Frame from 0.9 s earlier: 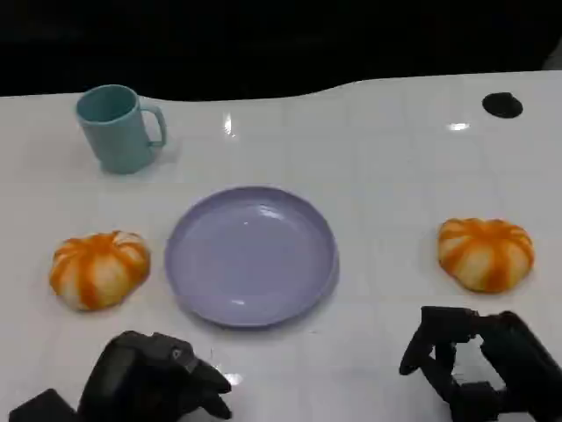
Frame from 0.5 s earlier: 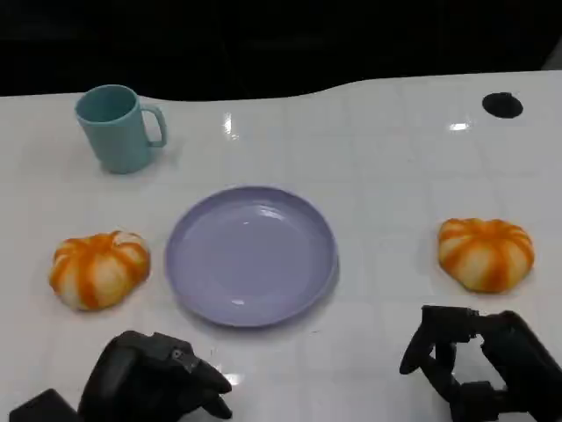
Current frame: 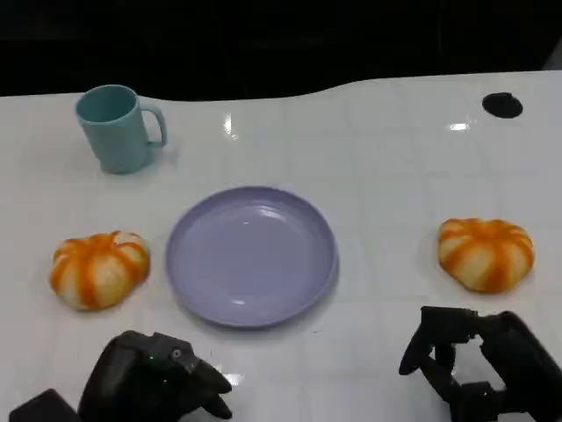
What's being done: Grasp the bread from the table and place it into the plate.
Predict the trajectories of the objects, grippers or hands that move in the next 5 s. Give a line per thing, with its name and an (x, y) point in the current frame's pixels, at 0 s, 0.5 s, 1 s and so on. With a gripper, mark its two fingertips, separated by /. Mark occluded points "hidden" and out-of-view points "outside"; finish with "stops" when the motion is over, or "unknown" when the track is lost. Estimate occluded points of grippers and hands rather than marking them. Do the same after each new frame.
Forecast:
orange-striped bread roll: (486, 254) (486, 254) (486, 254) (486, 254) (486, 254) (486, 254) (483, 252) (448, 246) (392, 239) (336, 232) (284, 227)
right gripper: (418, 357)/(402, 372) (432, 333)/(414, 310) (445, 310)/(425, 248) (461, 296)/(437, 206) (468, 306)/(436, 217) (477, 298)/(447, 218) (476, 284)/(452, 228) (441, 279)/(419, 237) (388, 277)/(367, 238) (334, 275)/(314, 239) (282, 267)/(262, 233)

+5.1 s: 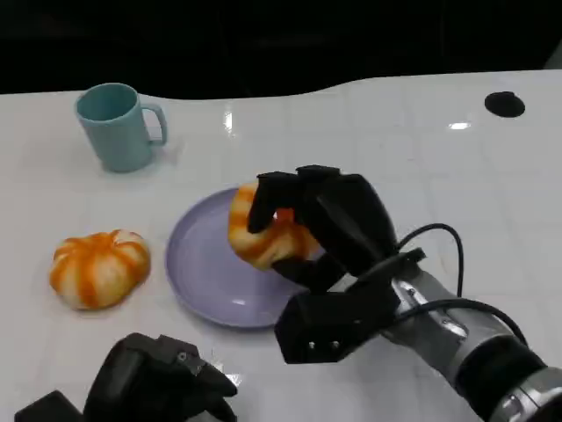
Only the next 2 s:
orange-striped bread roll: (274, 226) (237, 257) stops
right gripper: (272, 265)/(252, 230) (253, 258)/(217, 192) (281, 281)/(251, 199) (346, 289)/(320, 235) (394, 316)/(376, 304)

